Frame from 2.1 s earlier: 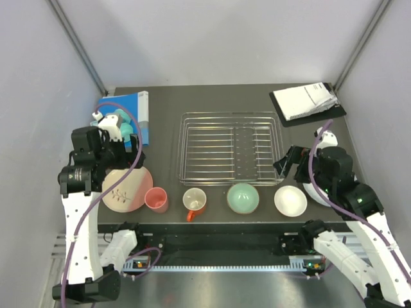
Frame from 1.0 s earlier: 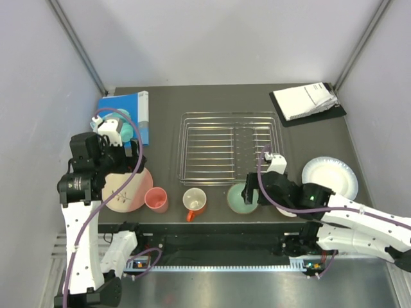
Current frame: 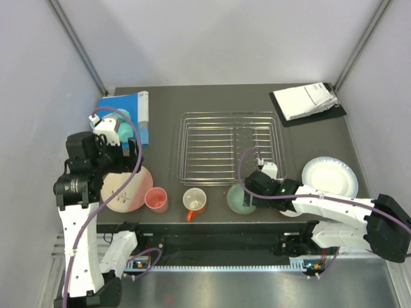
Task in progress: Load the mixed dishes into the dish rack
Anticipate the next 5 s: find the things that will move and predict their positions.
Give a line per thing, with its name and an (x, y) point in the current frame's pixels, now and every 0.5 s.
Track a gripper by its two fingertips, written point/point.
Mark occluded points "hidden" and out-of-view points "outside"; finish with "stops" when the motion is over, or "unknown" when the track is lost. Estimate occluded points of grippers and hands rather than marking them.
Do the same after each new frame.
green bowl: (243, 198) (241, 198) (233, 198) (235, 178) (265, 134) (270, 130) (269, 132) (267, 134) stops
robot's right gripper: (246, 200)/(264, 201) (251, 201)/(254, 201) (250, 203)/(251, 203) (244, 172)/(245, 172) (289, 133)/(290, 133) (282, 131)/(283, 131) (281, 130)/(282, 130) (274, 132)/(277, 131) (268, 125)/(286, 125) (290, 176)/(314, 186) (285, 198)/(306, 209)

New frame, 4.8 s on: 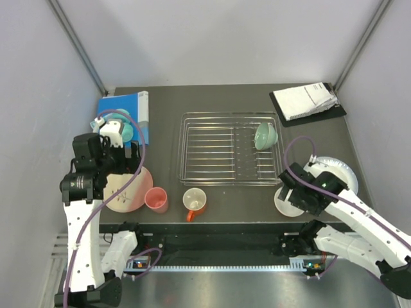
orange bowl with white inside: (290, 201) (290, 201) (291, 201) (289, 204) (276, 205) (257, 203) (252, 204) (252, 204) (252, 204) (255, 202) (258, 181)
robot's left gripper: (117, 158)/(142, 160) (115, 157)/(140, 160) (113, 158)/(139, 161) (111, 160)/(137, 163) (111, 160)/(137, 163) (111, 160)/(137, 163) (111, 160)/(137, 163) (110, 155)/(136, 158) stops
robot's right gripper: (286, 198)/(308, 208) (281, 201)/(302, 210) (269, 197)/(290, 201) (274, 203)/(279, 203) (262, 204)/(262, 204) (239, 208)/(245, 206) (232, 203)/(251, 198) (262, 204)/(280, 208) (258, 202)/(269, 206) (263, 204)/(264, 205) (271, 194)/(271, 194)

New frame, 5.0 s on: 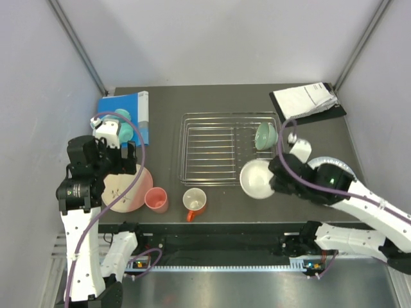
orange bowl with white inside: (258, 178) (275, 149) hidden (269, 162) (270, 165) stops
white plate: (330, 182) (330, 182) (330, 182) (330, 182) (330, 182) (330, 182) (330, 182) (330, 182) (330, 182) (330, 180) (328, 173)
robot's left gripper: (110, 154)/(136, 157) (109, 153)/(136, 156) (112, 153)/(138, 156) (112, 155)/(138, 158) (112, 155)/(138, 158) (113, 155)/(139, 158) (120, 144)/(144, 148) (122, 141)/(145, 147) (114, 135)/(140, 142) (111, 138)/(137, 145) (111, 138)/(137, 145)
robot's right gripper: (272, 181)/(273, 181) (298, 150)/(299, 150) (295, 149)/(296, 149) (283, 156)/(283, 155) (273, 162)/(286, 158) (310, 158)/(328, 169) (330, 183)/(343, 201) (331, 190)/(342, 209) (328, 194)/(337, 214) (327, 193)/(333, 213) (332, 180)/(336, 194)

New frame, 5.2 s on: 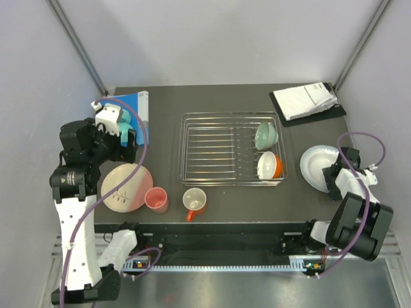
white plate: (327, 169) (326, 162) (328, 151) (322, 151) (327, 134) (308, 86) hidden (257, 96) (253, 103) (253, 110) (251, 111)
robot's left gripper: (111, 138)/(137, 145) (109, 138)/(136, 145) (108, 140)/(135, 146) (110, 142)/(136, 148) (112, 146)/(138, 152) (127, 150)/(149, 155) (145, 149)/(162, 151) (155, 148)/(173, 151) stops
robot's right gripper: (329, 179)/(333, 196) (334, 181)/(334, 185) (338, 165)/(338, 165) (333, 160)/(333, 160) (343, 138)/(343, 138) (324, 84)/(325, 84) (265, 80)/(266, 80) (253, 95)/(253, 95) (245, 105)/(246, 104) (249, 108)/(249, 108) (244, 109)/(244, 109)

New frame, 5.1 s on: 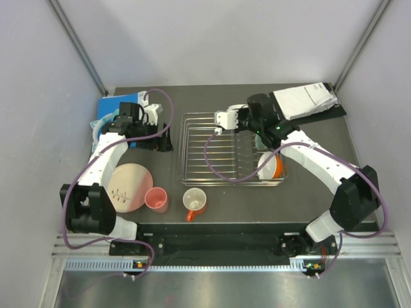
orange bowl with white inside: (270, 166) (270, 164) (269, 161) (269, 160) (268, 157) stops
wire dish rack: (232, 149) (232, 147) (232, 144) (232, 143) (232, 142) stops
robot's left gripper: (155, 146)/(173, 149) (154, 146)/(172, 149) (154, 146)/(172, 149) (155, 147)/(172, 150) (154, 149)/(172, 152) (155, 151)/(172, 153) (154, 151)/(172, 153) (110, 144)/(134, 148) (87, 195)/(109, 190) (102, 210)/(120, 208) (99, 205)/(117, 203)
robot's right gripper: (243, 110)/(243, 109) (245, 109)/(245, 109) (246, 108)/(246, 103) (250, 101)/(251, 98) (247, 98)/(251, 89) (252, 99)/(259, 87) (251, 101)/(260, 91) (215, 121)/(225, 112) (162, 135)/(169, 127) (148, 166)/(155, 160) (144, 168)/(150, 164)

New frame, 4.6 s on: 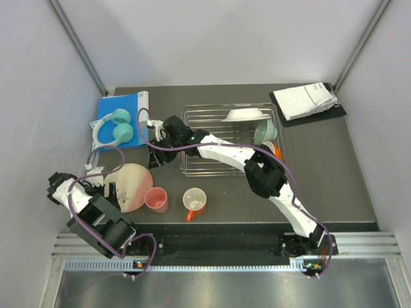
cream and pink plate: (127, 187) (128, 187) (130, 188) (130, 190) (131, 191) (136, 193) (137, 194) (138, 192) (142, 179) (146, 177) (148, 179)
robot's left gripper: (101, 211)/(120, 209) (102, 201)/(119, 200) (106, 189)/(123, 188) (109, 182)/(121, 182) (110, 179)/(120, 179) (115, 183)/(122, 183) (119, 180)/(122, 180) (111, 177)/(128, 176) (115, 181)/(131, 181) (125, 170)/(135, 171) (130, 166)/(136, 168)
robot's right gripper: (149, 169)/(156, 164) (144, 169)/(150, 165) (143, 172)/(150, 169) (143, 180)/(148, 178) (149, 178)/(149, 178) (146, 173)/(151, 171) (153, 176)/(153, 176) (154, 172)/(154, 172) (147, 152)/(147, 152) (147, 150)/(147, 150) (144, 148)/(144, 148)

